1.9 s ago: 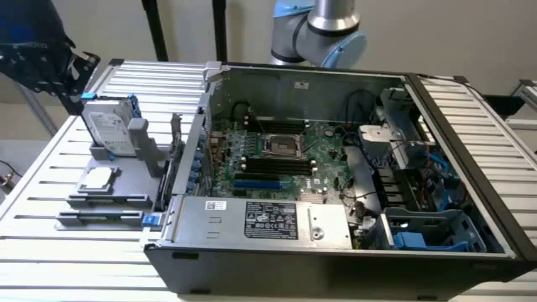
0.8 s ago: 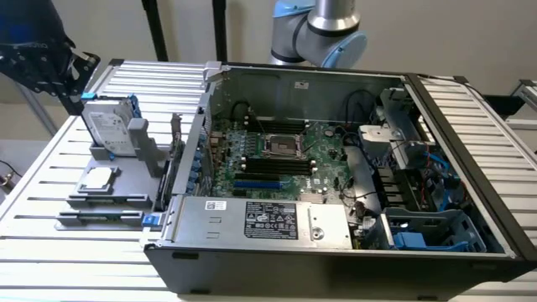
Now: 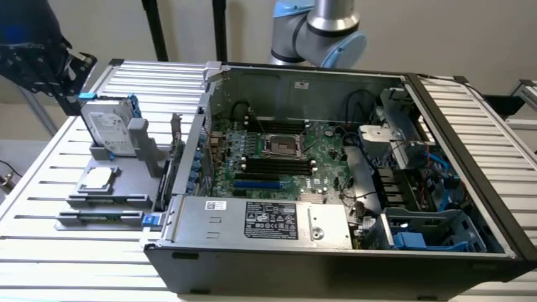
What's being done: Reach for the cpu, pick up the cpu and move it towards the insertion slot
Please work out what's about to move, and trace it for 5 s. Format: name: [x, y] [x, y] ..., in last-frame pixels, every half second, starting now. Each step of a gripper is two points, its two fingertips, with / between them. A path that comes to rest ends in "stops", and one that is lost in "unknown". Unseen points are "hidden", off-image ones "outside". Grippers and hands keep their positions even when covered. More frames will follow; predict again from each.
gripper: [77, 114]/[76, 114] [63, 115]/[63, 115] [57, 116]/[57, 116] [60, 113]/[59, 113] [60, 114]/[59, 114] [65, 114]/[54, 114] [72, 114]/[46, 114] [77, 117]/[43, 117] [81, 121]/[44, 120] [84, 125]/[48, 125] [87, 130]/[51, 129]

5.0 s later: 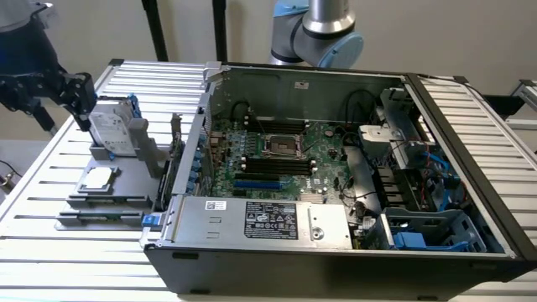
gripper: [87, 130]/[51, 129] [89, 134]/[54, 134] [90, 139]/[55, 139] [92, 144]/[57, 143] [93, 148]/[60, 148] [95, 152]/[62, 152] [98, 156]/[65, 155] [99, 159]/[67, 159] [101, 162]/[69, 162] [103, 166]/[71, 166] [105, 169]/[74, 169]

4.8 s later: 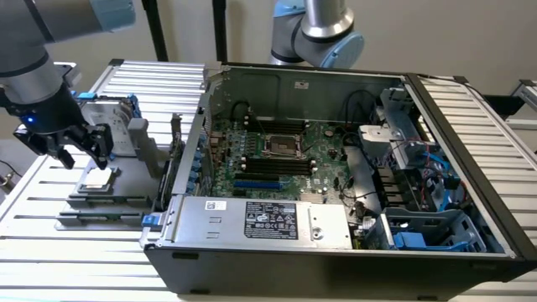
gripper: [104, 167]/[73, 167] [106, 170]/[75, 170] [108, 173]/[77, 173] [109, 176]/[79, 176] [110, 177]/[80, 177] [112, 178]/[82, 178] stops

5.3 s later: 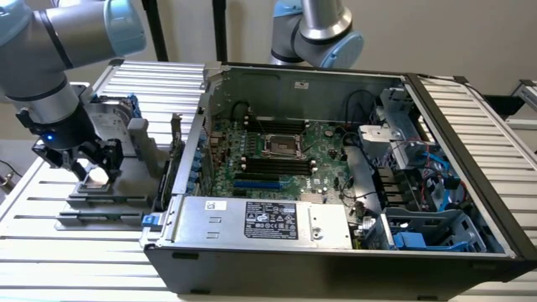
square silver CPU chip: [97, 178] [97, 178] [97, 178] [97, 178] [97, 178] [97, 177] [96, 173] [93, 168] [90, 160] [87, 152] [85, 143]
gripper: [114, 178]/[85, 179] [113, 179]/[84, 180] [113, 180]/[85, 180] [111, 180]/[87, 180] [111, 180]/[87, 180] [111, 180]/[87, 180] [109, 178]/[86, 178] [106, 172]/[82, 172] [103, 165]/[77, 165] [101, 157]/[74, 157] [100, 149]/[73, 148]

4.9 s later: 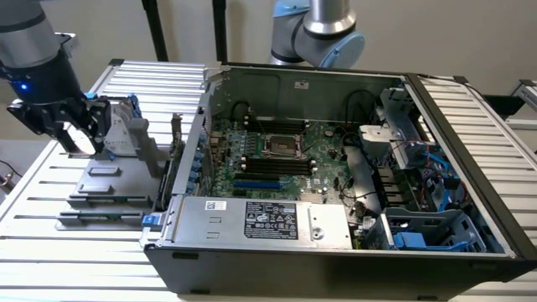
square silver CPU chip: [85, 145] [85, 136] [89, 127] [96, 117] [104, 108] [116, 104] [131, 101] [145, 99] [159, 97] [175, 96] [190, 96]
gripper: [100, 150]/[73, 150] [101, 142]/[73, 141] [106, 133]/[76, 132] [113, 123]/[83, 122] [123, 113]/[92, 112] [136, 108]/[105, 106] [151, 105]/[120, 104] [166, 103]/[135, 102] [181, 102]/[150, 100] [197, 101]/[166, 100] [212, 101]/[182, 99]

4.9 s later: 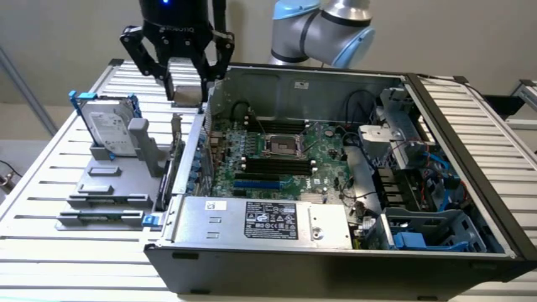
square silver CPU chip: [187, 96] [203, 96] [218, 95] [232, 94] [245, 92] [254, 89] [263, 86] [269, 86] [276, 86] [283, 86] [289, 86]
gripper: [209, 101]/[179, 99] [224, 101]/[194, 99] [239, 101]/[210, 99] [254, 100]/[225, 99] [265, 98]/[236, 97] [273, 94]/[245, 93] [280, 91]/[254, 89] [288, 89]/[263, 88] [298, 90]/[272, 89] [303, 91]/[278, 90] [303, 92]/[279, 90]

